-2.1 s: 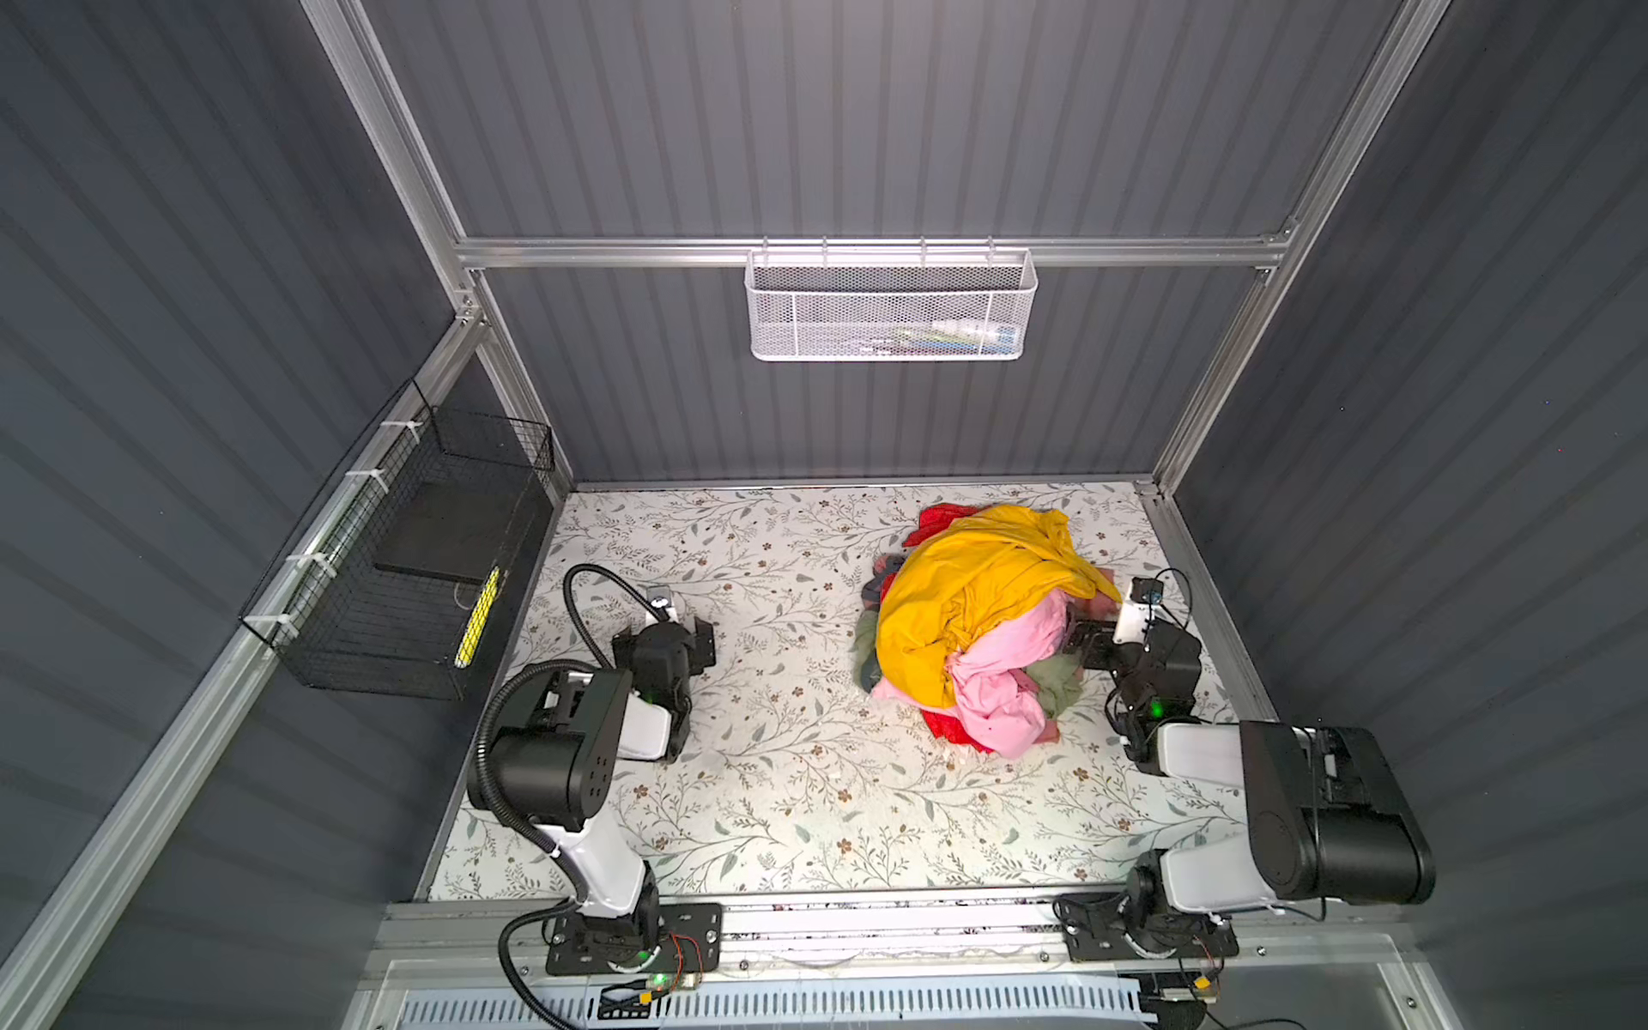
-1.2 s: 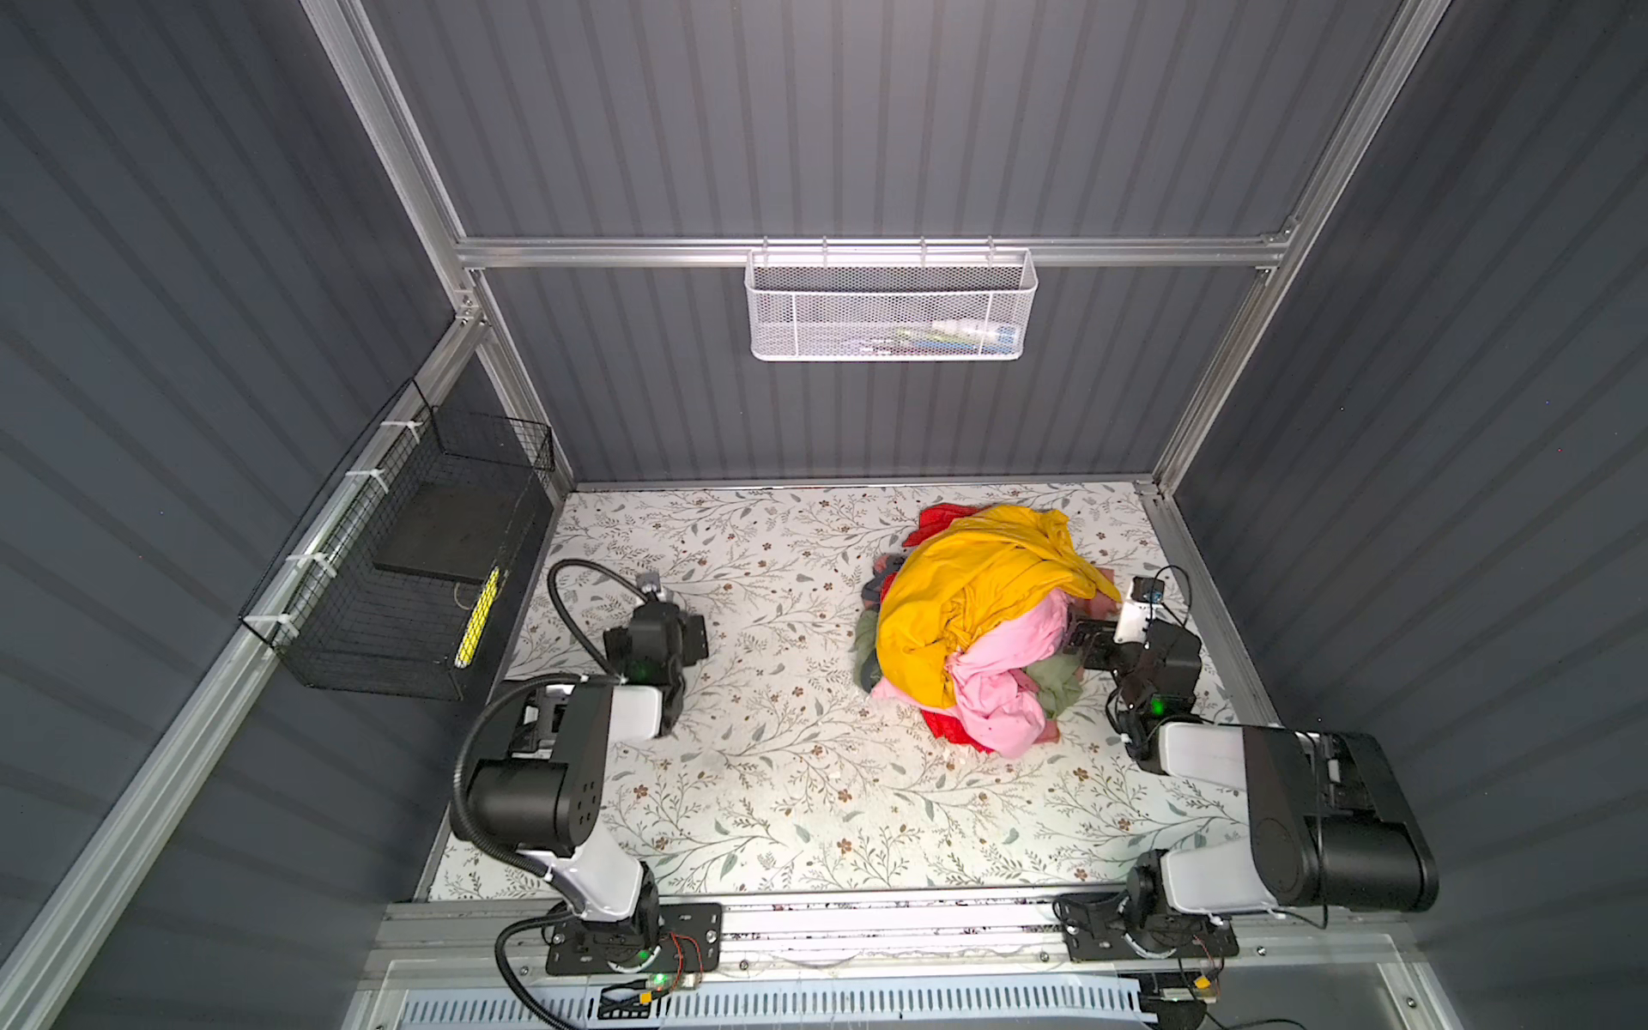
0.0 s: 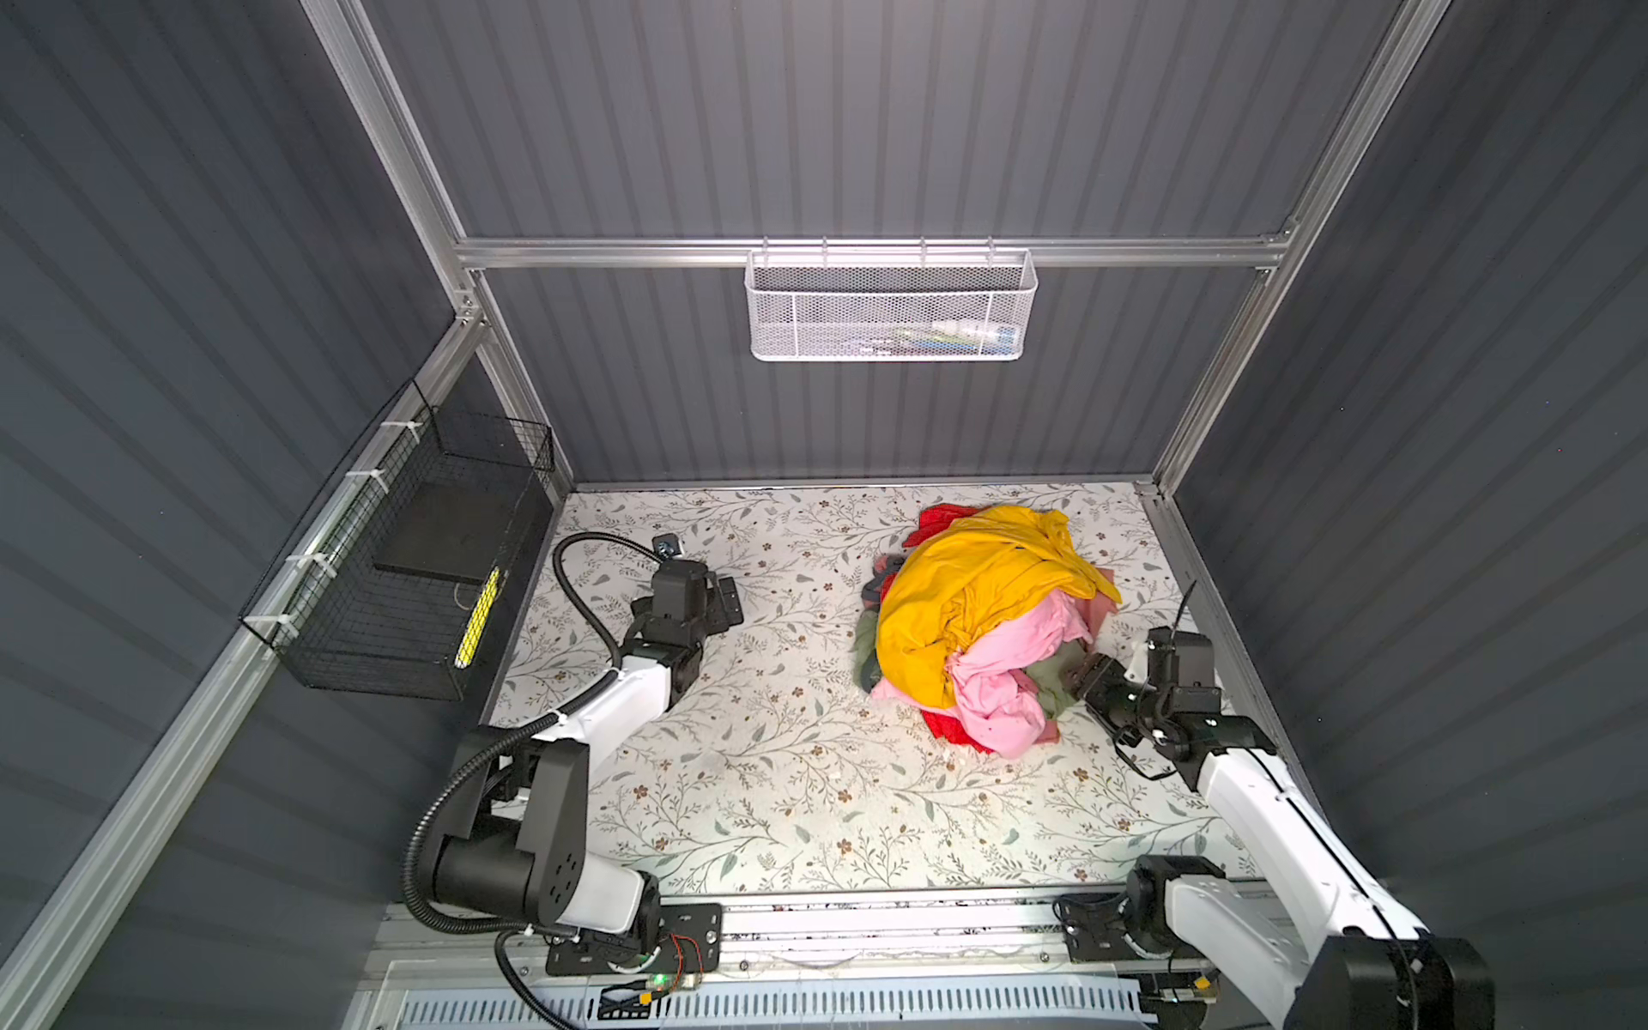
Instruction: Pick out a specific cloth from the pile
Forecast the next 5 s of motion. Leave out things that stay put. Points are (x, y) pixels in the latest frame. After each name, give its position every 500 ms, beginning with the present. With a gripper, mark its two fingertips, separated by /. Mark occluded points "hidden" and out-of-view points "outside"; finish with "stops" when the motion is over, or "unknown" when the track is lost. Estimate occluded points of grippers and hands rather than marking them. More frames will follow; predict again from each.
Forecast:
olive green cloth: (1022, 667) (1018, 664) (1015, 664) (1015, 664) (1020, 664) (1041, 660) (1055, 637) (1068, 611) (1064, 596) (1062, 579) (1068, 565)
yellow cloth: (976, 592) (976, 592) (976, 592) (976, 592) (975, 592) (968, 592) (957, 600) (945, 610) stops
bright red cloth: (945, 631) (945, 631) (945, 631) (945, 631) (945, 631) (945, 631) (949, 647) (955, 670) (955, 674) (955, 681) (955, 702)
robot's left gripper: (665, 601)/(726, 586) (661, 612)/(721, 595) (656, 612)/(717, 595) (655, 612)/(716, 595) (655, 618)/(716, 601) (671, 617)/(731, 604) (684, 621)/(744, 611) (705, 618)/(764, 611) (761, 606)/(820, 611) (871, 520)/(931, 546) (922, 559)/(974, 588)
robot's right gripper: (1062, 668)/(1086, 693) (1046, 667)/(1074, 690) (1037, 654)/(1062, 671) (1041, 659)/(1064, 675) (1045, 667)/(1049, 669) (1074, 628)/(1075, 628) (1089, 579)/(1090, 580) (1103, 545)/(1104, 545) (1086, 526)/(1087, 526) (1080, 502)/(1080, 502) (1089, 485)/(1091, 485)

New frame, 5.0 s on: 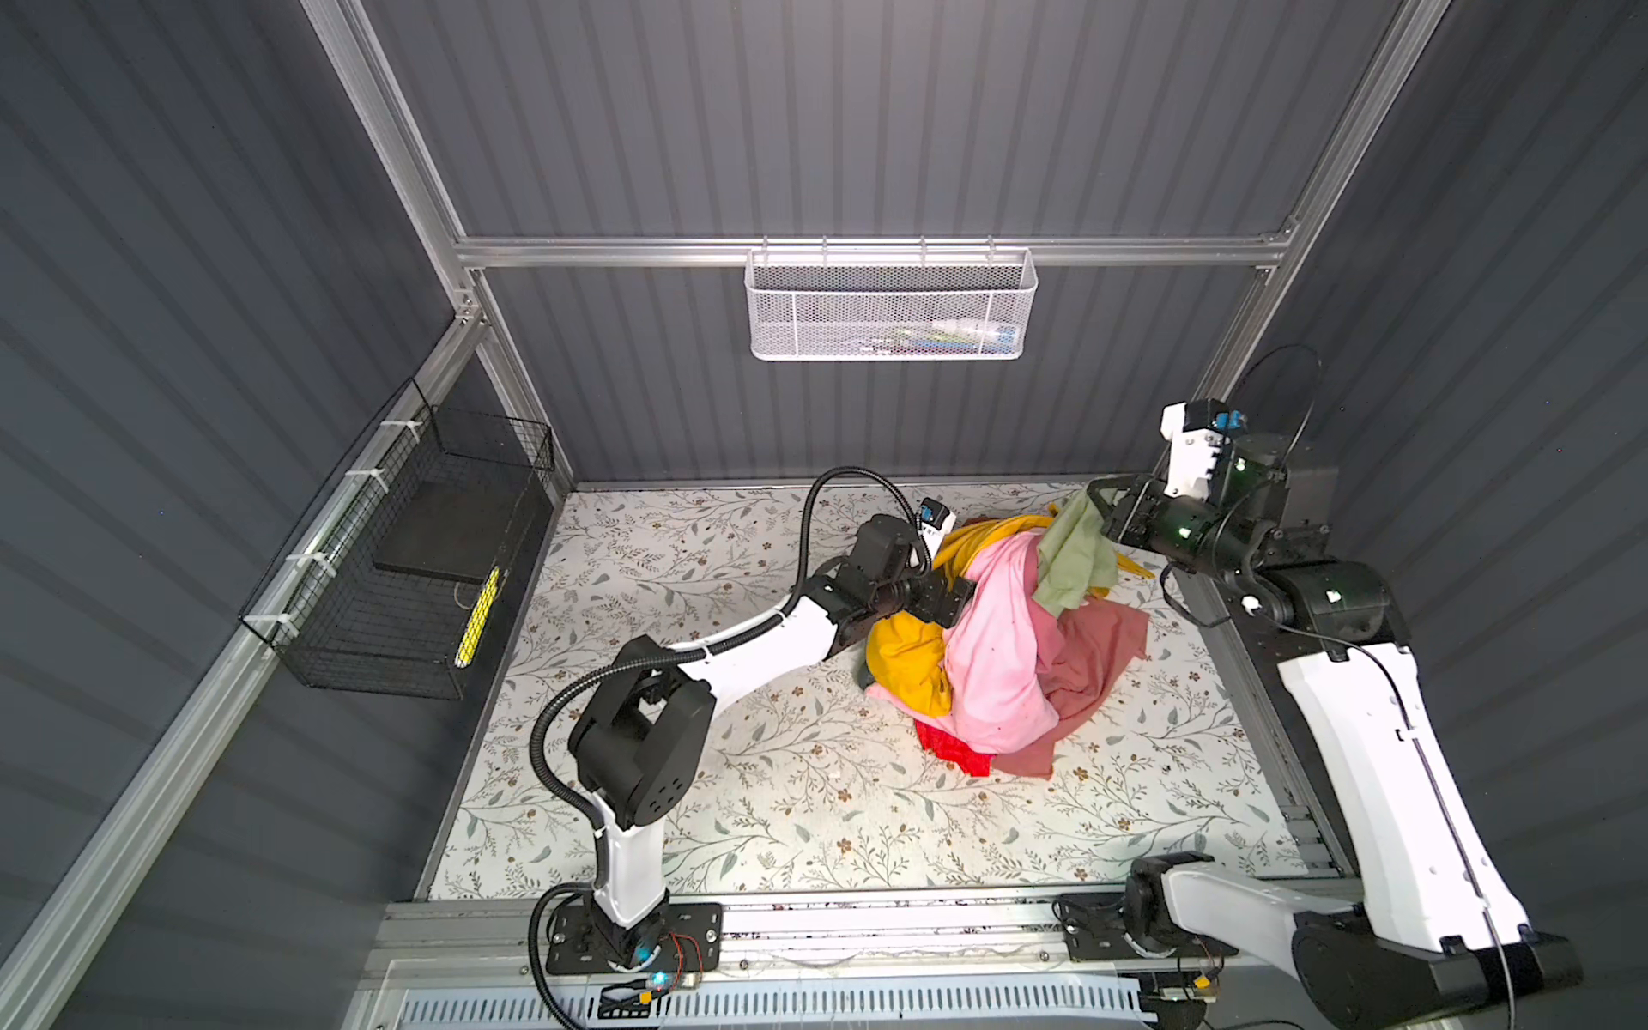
olive green cloth: (1069, 564) (1071, 548) (1069, 578) (1074, 623) (1071, 621) (1065, 607) (1051, 585) (1026, 571) (1007, 556) stops
yellow cloth: (953, 613) (1000, 619) (1001, 627) (1000, 636) (1022, 641) (1018, 640) (1007, 636) (987, 623) (992, 610) stops
light pink cloth: (997, 651) (997, 666) (993, 682) (991, 701) (991, 711) (993, 704) (991, 697) (990, 690) stops
dusty rose cloth: (1081, 669) (1109, 700) (1111, 712) (1110, 726) (1110, 726) (1108, 723) (1104, 718) (1099, 714) stops
bright red cloth: (955, 703) (979, 737) (982, 731) (986, 718) (986, 718) (984, 722) (981, 730) stops
robot's left gripper: (922, 559)/(974, 588) (915, 572)/(967, 595) (886, 576)/(942, 596) (919, 547)/(975, 580) (997, 601)/(1047, 644) (1037, 580)/(1056, 591) (1003, 539)/(1005, 540) (975, 522)/(977, 522) (941, 494)/(942, 495) (941, 501)/(942, 502) (940, 509)/(941, 509)
robot's right gripper: (1091, 484)/(1092, 484) (1102, 452)/(1103, 452) (1072, 484)/(1073, 485) (1052, 533)/(1053, 534) (1045, 525)/(1046, 526) (1043, 522)/(1044, 522) (1086, 539)/(1120, 555) (1083, 602)/(1102, 614) (1071, 589)/(1096, 606) (1046, 603)/(1062, 613) (1051, 603)/(1052, 604)

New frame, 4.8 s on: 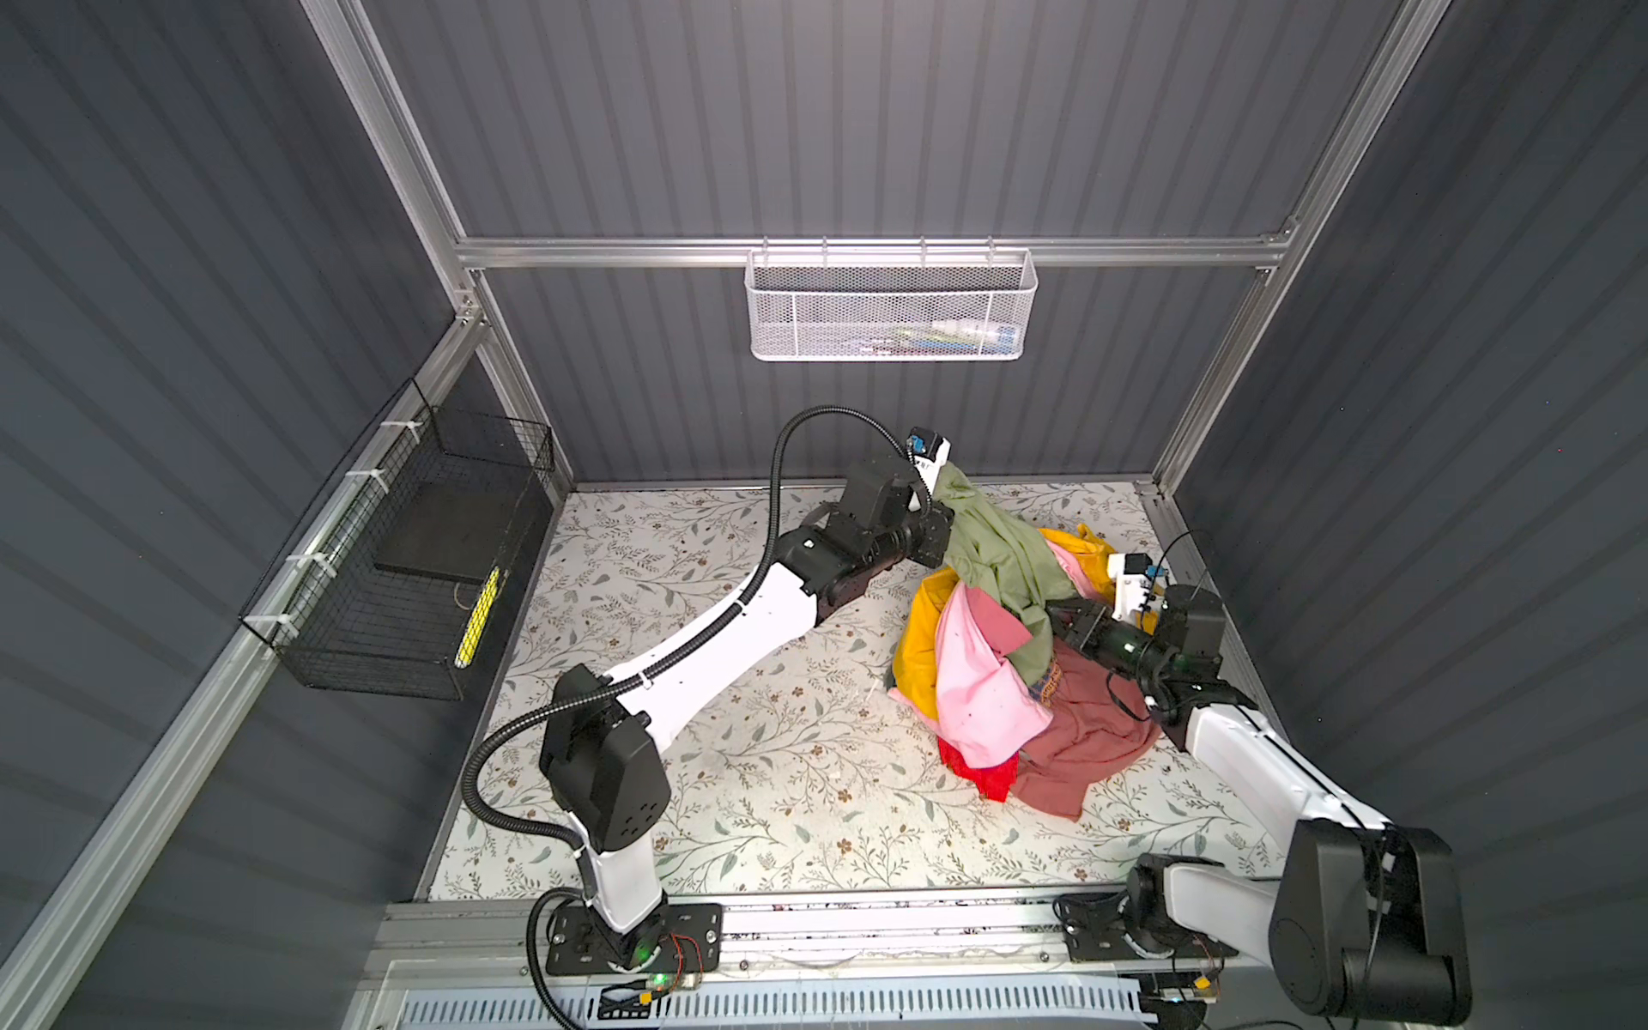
olive green cloth: (1004, 564) (1002, 561) (1017, 566) (1032, 565) (1044, 560) (1068, 554) (1071, 585) (1066, 618) (1065, 627) (1056, 628) (1040, 597)
yellow cloth: (991, 610) (991, 608) (1008, 609) (1039, 611) (1068, 611) (1064, 624) (1052, 630) (1066, 631) stops
light pink cloth: (984, 685) (984, 685) (989, 691) (994, 697) (985, 704) (979, 721) (979, 735) stops
dusty rose cloth: (1087, 716) (1094, 713) (1112, 714) (1127, 717) (1136, 722) stops
bright red cloth: (979, 739) (979, 739) (1003, 749) (1029, 749) (1031, 741) (1030, 735) (1028, 723) stops
robot's left gripper: (942, 508)/(943, 509) (937, 511)/(937, 511) (937, 529)/(944, 531) (931, 530)/(961, 543) (952, 546)/(996, 573) (946, 541)/(1002, 576) (923, 523)/(986, 562) (1004, 555)/(1054, 604) (1045, 560)/(1097, 603) (1042, 561)/(1043, 562) (1005, 516)/(1008, 517)
robot's right gripper: (1044, 604)/(1048, 606) (1063, 591)/(1064, 592) (1088, 552)/(1089, 553) (1082, 536)/(1082, 536) (1093, 486)/(1093, 486) (1123, 416)/(1123, 416) (1124, 409)/(1125, 409) (1074, 444)/(1074, 444) (1069, 447)/(1070, 448) (1073, 469)/(1074, 469) (1078, 490)/(1118, 506)

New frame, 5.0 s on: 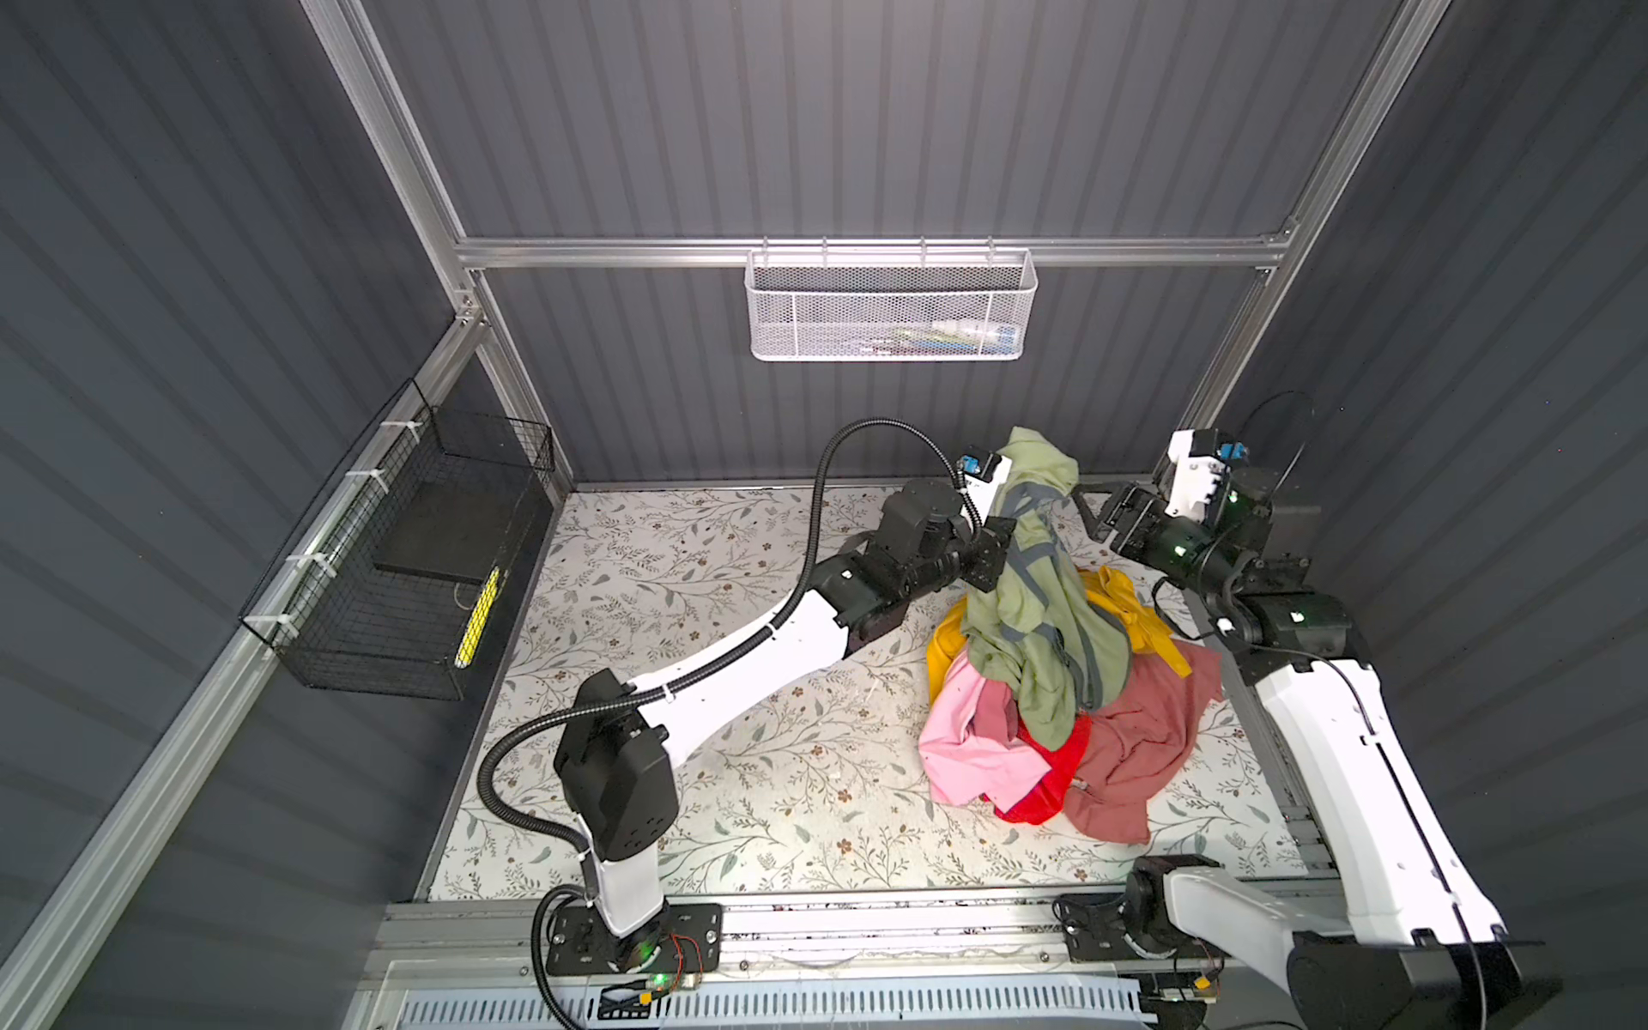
olive green cloth: (1043, 600) (1001, 561) (961, 539) (940, 531) (941, 517) (908, 496) (824, 473) (763, 515) (832, 479) (768, 597) (753, 631)
yellow cloth: (1066, 626) (1070, 624) (1073, 622) (1066, 614) (1058, 605) (1050, 600) (1029, 602) stops
light pink cloth: (973, 739) (979, 732) (981, 725) (978, 722) (973, 726) (968, 724) (968, 704) stops
robot's left gripper: (1008, 520)/(1011, 522) (959, 481)/(962, 482) (916, 473)/(919, 474) (907, 464)/(910, 465) (915, 448)/(918, 449) (900, 423)/(904, 424) (808, 398)/(811, 400) (766, 452)/(769, 452) (811, 411)/(814, 412) (724, 521)/(727, 521) (722, 539)/(724, 539)
robot's right gripper: (1077, 489)/(1115, 504) (1069, 516)/(1120, 535) (1059, 532)/(1107, 552) (1054, 543)/(1102, 562) (1033, 612)/(1074, 631) (1037, 626)/(1076, 650) (1046, 619)/(1087, 643) stops

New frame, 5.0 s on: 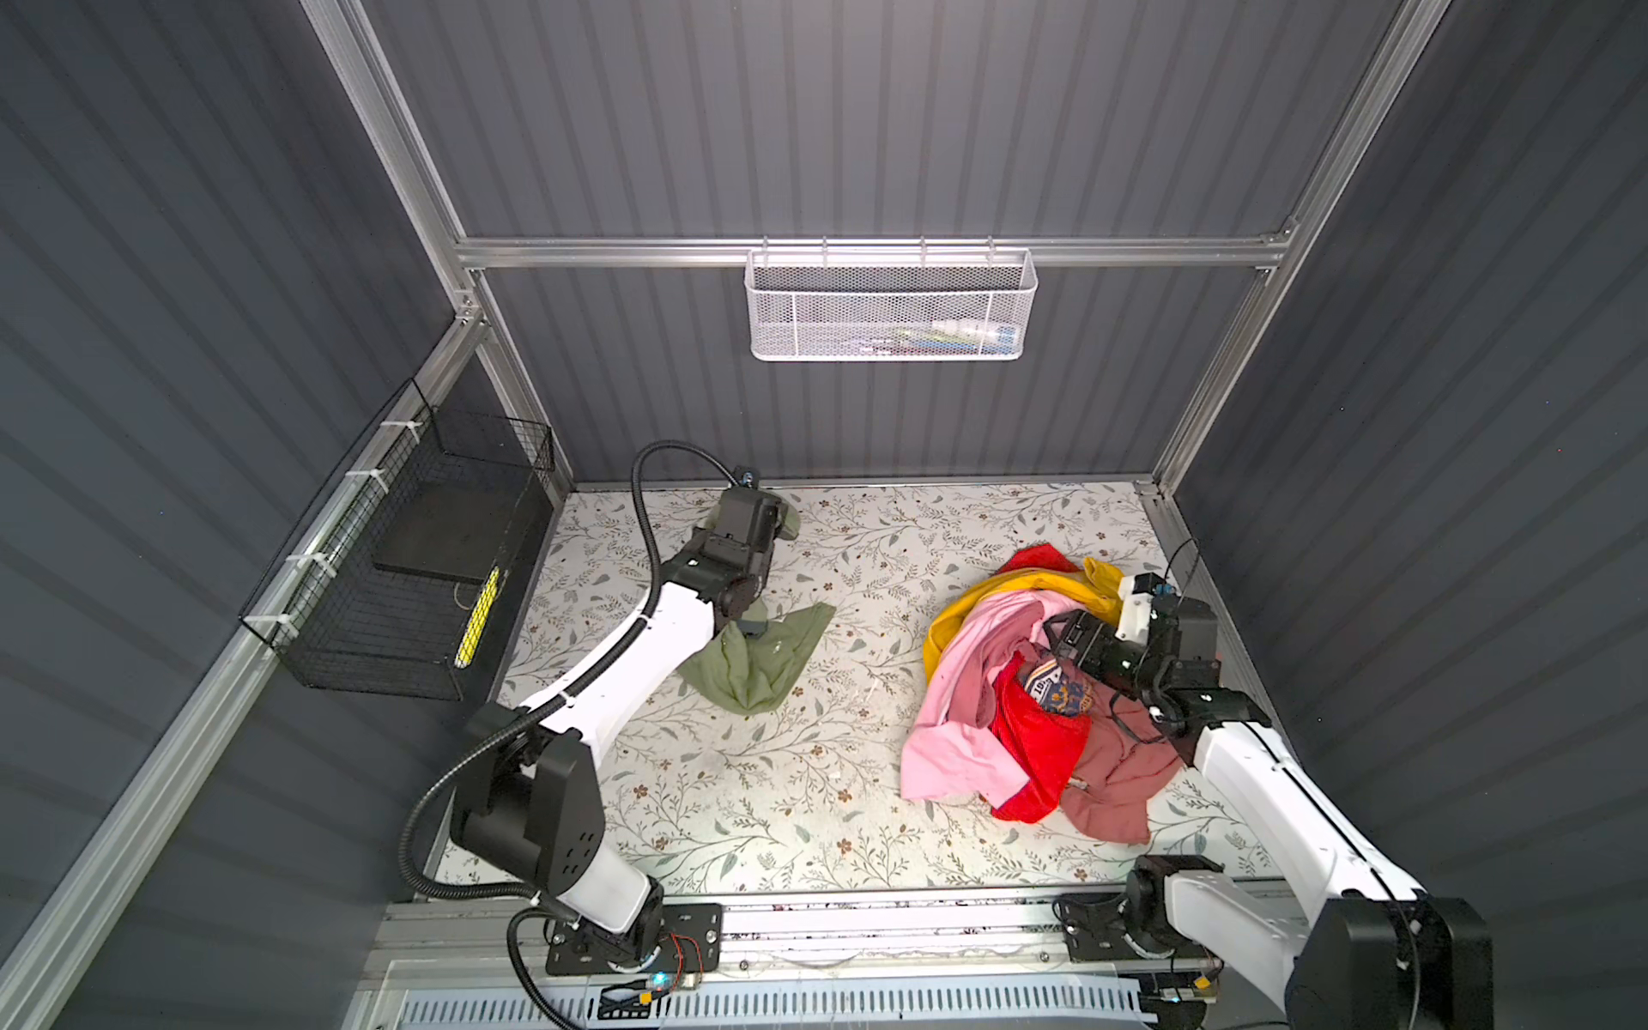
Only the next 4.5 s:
olive green cloth: (752, 633) (756, 646) (756, 650) (746, 641) (755, 613) (751, 558) (740, 553) (724, 573) stops
robot's left gripper: (728, 542)/(730, 543) (763, 618)/(766, 618) (742, 672)/(769, 668) (745, 665)/(797, 669) (765, 653)/(784, 657) (762, 586)/(775, 587) (737, 587)/(782, 589) (727, 584)/(786, 589) (660, 632)/(725, 627) (622, 648)/(687, 637)
robot's right gripper: (1048, 619)/(1089, 642) (1049, 620)/(1091, 642) (1048, 622)/(1090, 644) (1053, 622)/(1099, 642) (1062, 620)/(1114, 638) (1070, 628)/(1127, 646) (1081, 651)/(1142, 667) (1087, 646)/(1150, 659) (1086, 650)/(1150, 659) (1075, 620)/(1136, 626)

